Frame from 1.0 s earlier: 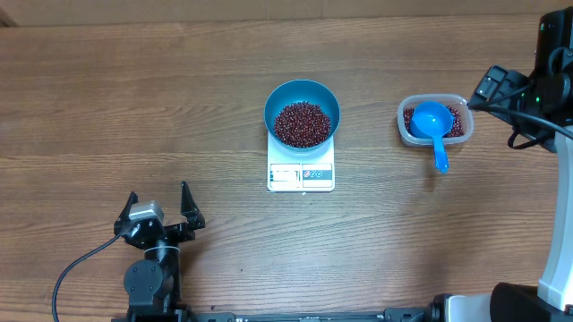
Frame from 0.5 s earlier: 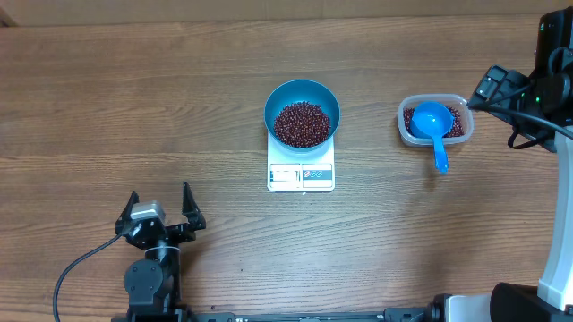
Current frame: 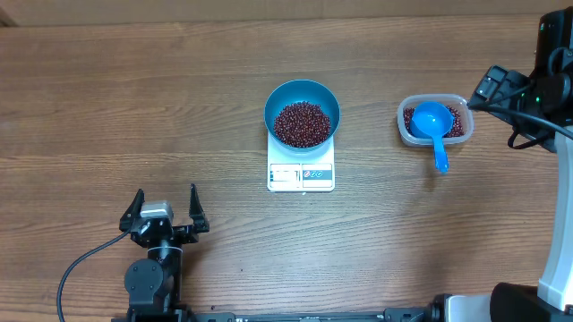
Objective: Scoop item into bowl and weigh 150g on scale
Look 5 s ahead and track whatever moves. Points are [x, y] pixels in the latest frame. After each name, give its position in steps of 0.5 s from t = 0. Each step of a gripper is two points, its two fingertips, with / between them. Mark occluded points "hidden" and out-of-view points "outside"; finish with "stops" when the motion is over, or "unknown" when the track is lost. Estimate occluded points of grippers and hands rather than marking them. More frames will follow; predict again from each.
robot's right gripper: [481, 101]/[535, 128] [481, 101]/[535, 128] [481, 101]/[535, 128] [486, 85]/[539, 114] [502, 32]/[553, 64] [489, 74]/[533, 95] [450, 151]/[490, 161] [430, 171]/[475, 176] [418, 179]/[467, 177] [413, 181]/[462, 175] [413, 181]/[462, 175]

